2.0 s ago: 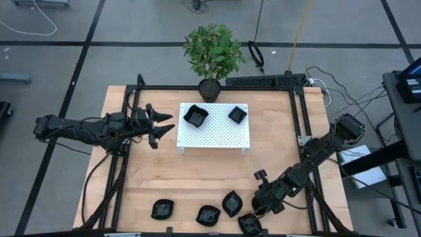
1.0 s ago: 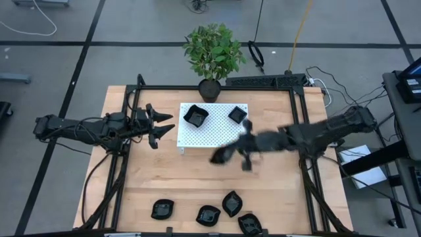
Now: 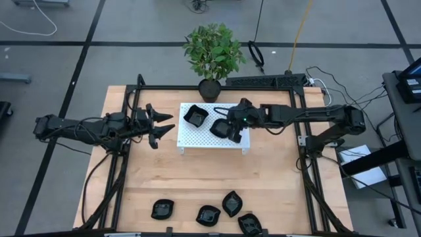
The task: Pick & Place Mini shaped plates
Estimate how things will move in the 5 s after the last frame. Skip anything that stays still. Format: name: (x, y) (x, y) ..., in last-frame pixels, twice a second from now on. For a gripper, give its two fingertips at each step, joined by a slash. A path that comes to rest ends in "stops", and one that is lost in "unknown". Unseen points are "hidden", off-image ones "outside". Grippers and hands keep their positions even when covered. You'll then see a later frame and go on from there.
black leaf-shaped mini plate: (250, 224) (250, 224) (250, 224) (250, 224) (250, 224) (250, 224) (250, 224) (241, 207) (231, 185) (222, 135) (222, 118)
robot's right gripper: (227, 120)/(227, 119) (227, 137)/(228, 129) (247, 199)/(244, 189) (247, 212)/(249, 203) (247, 214)/(251, 206) (251, 218)/(254, 211) (253, 216)/(253, 215) (255, 214)/(255, 214) (240, 187)/(240, 187) (228, 128)/(228, 128) (229, 115)/(229, 115)

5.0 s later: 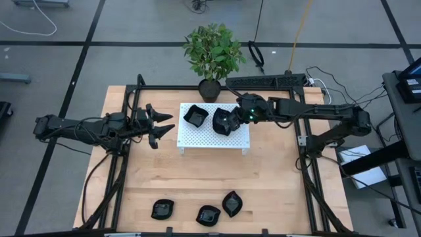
black leaf-shaped mini plate: (222, 118) (223, 120) (223, 127) stops
black leaf-shaped mini plate: (232, 203) (232, 203) (232, 203) (232, 203) (232, 203) (232, 203) (232, 203) (234, 204) (233, 204) (230, 185) (226, 154)
robot's right gripper: (229, 115)/(229, 115) (230, 116)/(230, 116) (230, 118)/(231, 117) (227, 128)/(229, 124) (232, 182)/(231, 173) (239, 199)/(241, 191) (238, 202)/(241, 195) (239, 198)/(240, 196) (237, 197)/(237, 197) (233, 187)/(233, 187) (227, 154)/(227, 154)

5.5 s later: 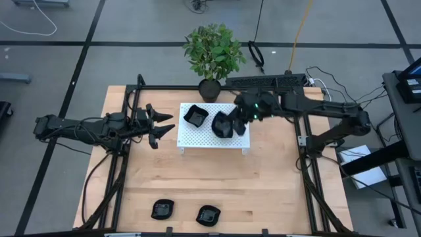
robot's left gripper: (173, 116)/(175, 125) (173, 116)/(175, 125) (173, 116)/(175, 125) (173, 116)/(175, 125) (173, 116)/(175, 125) (174, 116)/(175, 125) (182, 149)/(180, 157) (162, 202)/(166, 209) (154, 199)/(159, 206) (155, 190)/(159, 198) (157, 188)/(161, 197)
robot's right gripper: (229, 117)/(229, 117) (232, 117)/(232, 117) (230, 118)/(230, 116) (235, 133)/(236, 126) (254, 165)/(252, 158) (258, 166)/(256, 159) (259, 169)/(256, 162) (264, 178)/(260, 172) stops

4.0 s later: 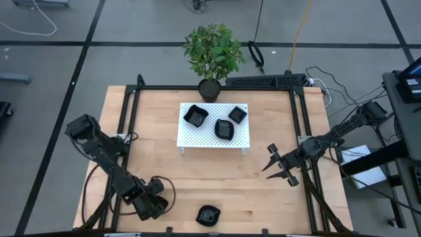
black leaf-shaped mini plate: (158, 206) (158, 206) (157, 206) (157, 205) (162, 204) (172, 204) (191, 192) (217, 159) (226, 132) (227, 128) (226, 129)
robot's left gripper: (154, 199)/(159, 206) (155, 190)/(159, 198) (157, 188)/(161, 197) (158, 190)/(161, 198) (158, 192)/(159, 195) (164, 194)/(164, 194) (188, 187)/(188, 187) (211, 151)/(211, 151) (218, 125)/(218, 125) stops
robot's right gripper: (267, 178)/(263, 172) (266, 178)/(263, 172) (267, 179)/(263, 173) (267, 179)/(263, 173) (267, 179)/(263, 173) (267, 179)/(263, 173) (266, 177)/(262, 170) (252, 161)/(253, 154) (244, 142)/(246, 136) (238, 134)/(242, 125) (238, 133)/(243, 124)

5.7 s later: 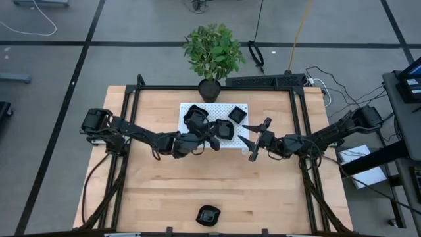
black leaf-shaped mini plate: (208, 215) (208, 215) (208, 215) (208, 215) (208, 216) (211, 215) (222, 175) (226, 118) (219, 114) (212, 105) (212, 105)
robot's left gripper: (216, 122)/(219, 124) (218, 163)/(219, 171) (207, 189)/(207, 199) (203, 199)/(203, 208) (205, 201)/(205, 207) (207, 209)/(207, 209) (221, 170)/(221, 170) (214, 113)/(215, 113) (212, 117)/(213, 117) (222, 130)/(224, 131) (212, 141)/(214, 149)
robot's right gripper: (238, 134)/(242, 126) (238, 140)/(241, 131) (238, 143)/(241, 135) (238, 143)/(241, 135) (238, 143)/(241, 135) (238, 144)/(241, 136) (247, 139)/(250, 130) (252, 140)/(255, 132) (252, 139)/(255, 131) (251, 141)/(253, 133) (249, 133)/(253, 124)

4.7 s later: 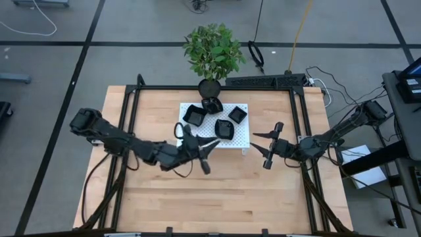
black leaf-shaped mini plate: (212, 105) (212, 105) (212, 105) (211, 106) (211, 107) (212, 109) (213, 105) (217, 118) (220, 128) (221, 130) (221, 132)
robot's left gripper: (219, 137)/(220, 140) (199, 126)/(203, 135) (187, 118)/(190, 127) stops
robot's right gripper: (250, 142)/(253, 134) (238, 118)/(244, 106) (216, 100)/(221, 93) (216, 108)/(220, 102) (216, 106)/(218, 103) (216, 103)/(216, 103) (218, 97)/(218, 97) (228, 113)/(228, 113) (227, 120)/(227, 120) (227, 126)/(228, 124) (226, 128)/(229, 123)

